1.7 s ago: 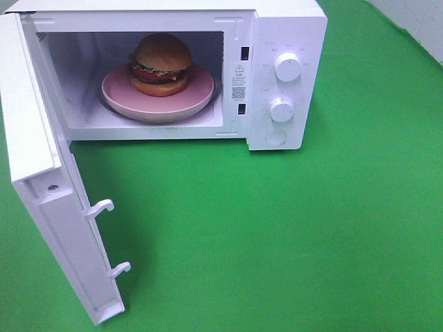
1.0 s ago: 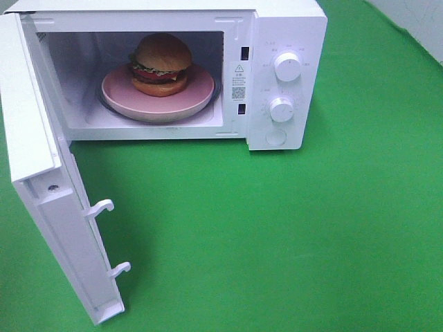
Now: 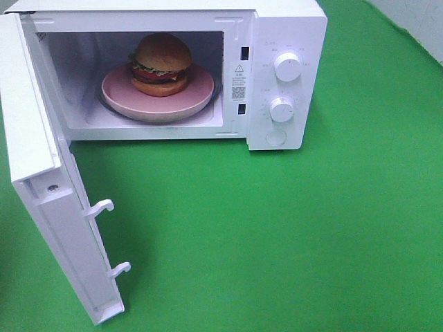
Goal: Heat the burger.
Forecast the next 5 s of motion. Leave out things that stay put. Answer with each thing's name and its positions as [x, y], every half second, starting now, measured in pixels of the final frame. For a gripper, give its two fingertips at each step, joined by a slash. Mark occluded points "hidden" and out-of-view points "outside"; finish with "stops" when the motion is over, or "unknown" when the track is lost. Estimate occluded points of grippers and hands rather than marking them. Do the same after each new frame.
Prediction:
white microwave door: [54, 159] [56, 159] [58, 158] [107, 130] [132, 101] [136, 89] [137, 85] stops
left gripper: outside outside [26, 142]/[33, 180] [88, 130]/[97, 165] [142, 101]/[157, 129] [190, 72]/[209, 94] [216, 71]/[236, 94] [210, 82]/[232, 100] [250, 118]/[255, 138] [223, 138]/[223, 175] [119, 119]/[119, 169]

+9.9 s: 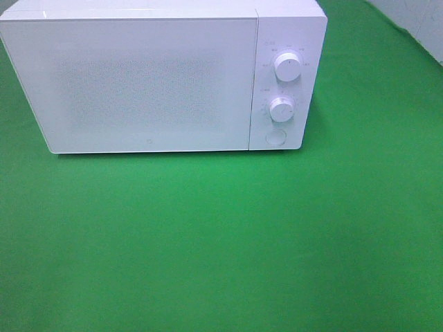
right gripper: outside outside outside [404, 72]/[434, 73] [357, 96]/[400, 101] [312, 110]/[358, 113] [280, 105]/[325, 108] [261, 107]/[307, 109] [255, 109]/[303, 110] [254, 108]/[302, 109] [257, 104]/[300, 106]

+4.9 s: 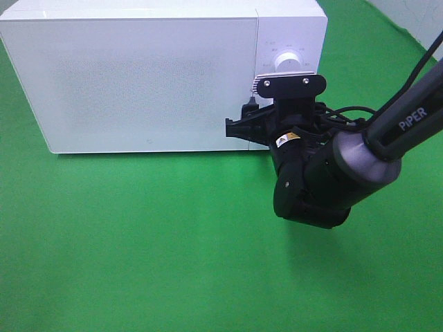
right gripper: [254, 102]/[302, 104] [269, 109]/[293, 110] [271, 106]/[291, 113] [272, 104]/[290, 116] [275, 102]/[287, 118] [279, 101]/[283, 120] [283, 100]/[279, 121] [274, 95]/[270, 124] [265, 93]/[263, 127] [258, 99]/[266, 135] [239, 107]/[265, 136]

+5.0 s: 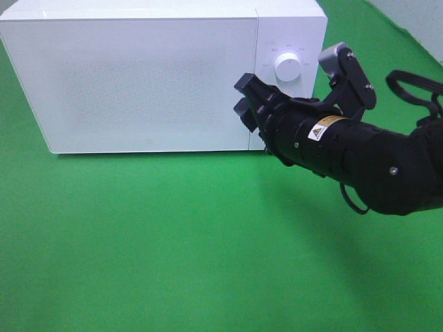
right gripper: [239, 107]/[265, 136] [224, 133]/[245, 112] [313, 157]/[336, 145] [384, 177]/[408, 172] outside outside outside outside outside outside outside

